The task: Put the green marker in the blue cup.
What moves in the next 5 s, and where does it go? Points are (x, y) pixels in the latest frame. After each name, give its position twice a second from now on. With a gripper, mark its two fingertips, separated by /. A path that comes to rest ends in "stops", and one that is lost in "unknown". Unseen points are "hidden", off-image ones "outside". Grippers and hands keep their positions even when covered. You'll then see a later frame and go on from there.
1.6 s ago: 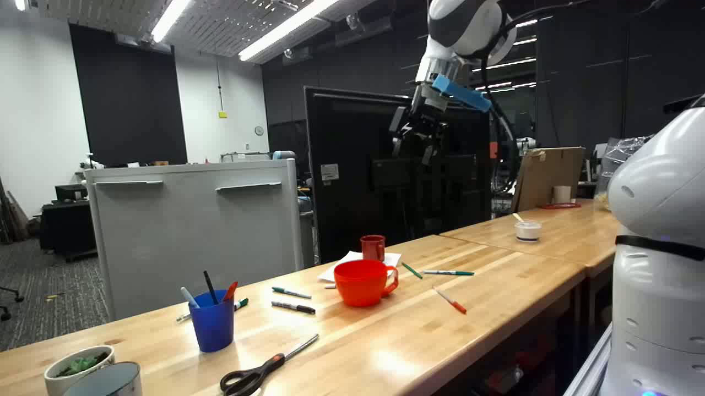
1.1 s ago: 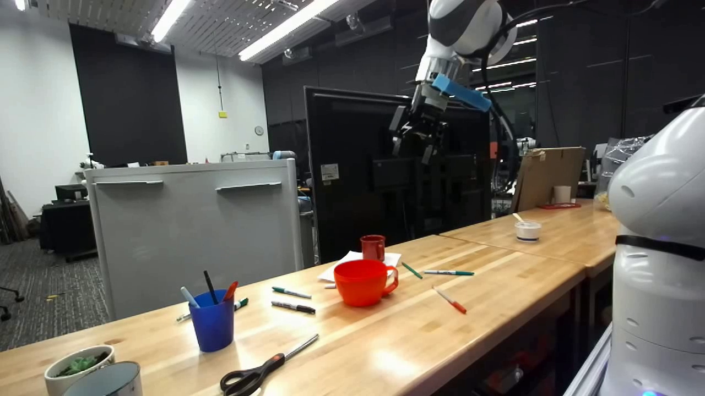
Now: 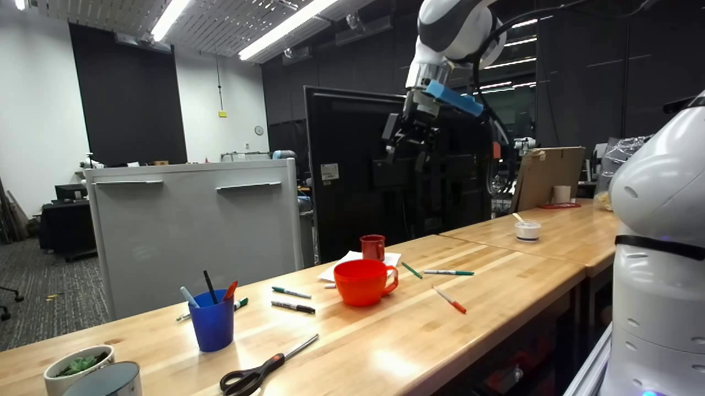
gripper: (416, 173)/(390, 168) (401, 194)/(377, 196) (429, 199)/(409, 208) (434, 199)/(414, 208) (439, 200)/(422, 209) (453, 204)/(445, 217) (459, 203)/(452, 218) (459, 211)/(453, 225) (456, 239)/(450, 252) (447, 256)/(445, 270) (444, 265)/(443, 276)

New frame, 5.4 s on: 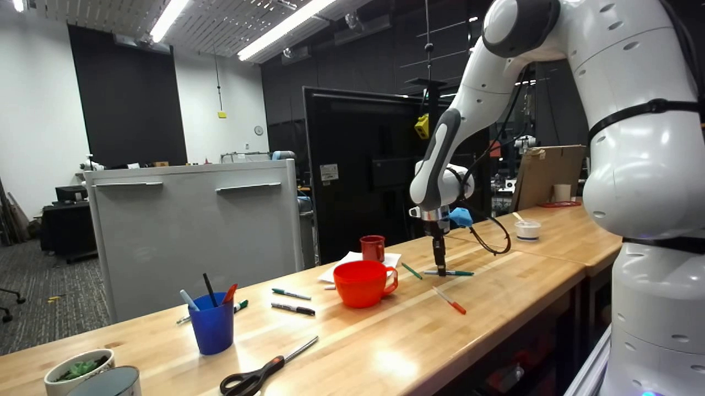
green marker: (447, 273) (447, 272) (445, 268) (434, 244) (416, 216) (395, 204) (381, 207) (367, 211) (354, 216) (354, 216) (340, 210)
gripper: (442, 268)/(442, 276) (441, 273)/(441, 274) (441, 269)/(441, 270) (427, 247)/(428, 248) (409, 218)/(410, 220) (387, 207)/(389, 209) (368, 210)/(370, 212) (349, 217)/(352, 219) (347, 219)/(350, 221) (347, 219)/(350, 221) (339, 216)/(342, 218)

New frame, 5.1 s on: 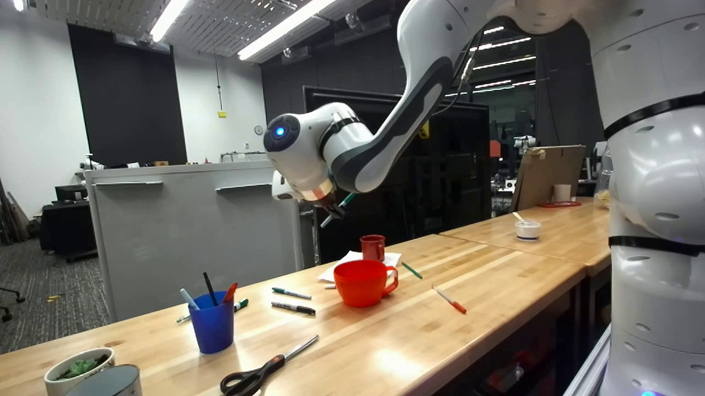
green marker: (338, 209) (275, 209) (236, 222) (236, 229) (235, 244) (226, 262) (216, 278) (213, 285) (221, 288) (214, 293) (213, 294)
gripper: (333, 213)/(336, 215) (266, 200)/(270, 201) (232, 226)/(236, 227) (233, 227)/(238, 228) (233, 245)/(238, 246) (223, 263)/(227, 264) (215, 277)/(220, 277) (211, 285)/(216, 285) (202, 288)/(221, 290) (182, 280)/(221, 284) (168, 261)/(209, 267)

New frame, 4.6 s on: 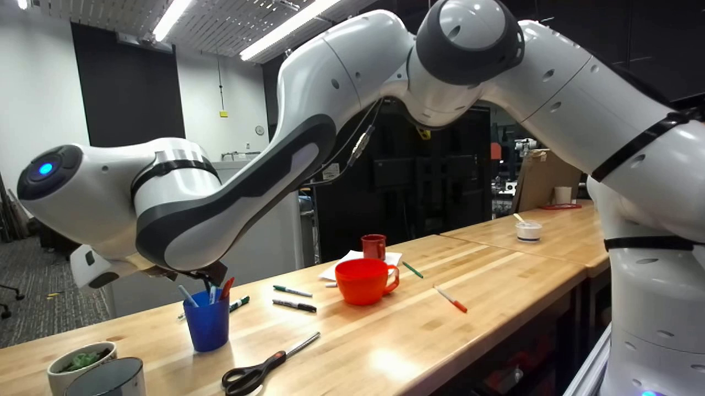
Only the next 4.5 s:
gripper: (177, 277)/(218, 282) (166, 256)/(207, 262) (159, 226)/(197, 240) (202, 217)/(230, 235) (249, 215)/(270, 233) (249, 217)/(270, 235) (261, 217)/(268, 239) (291, 214)/(286, 237) (317, 214)/(302, 234) (344, 215)/(318, 230)

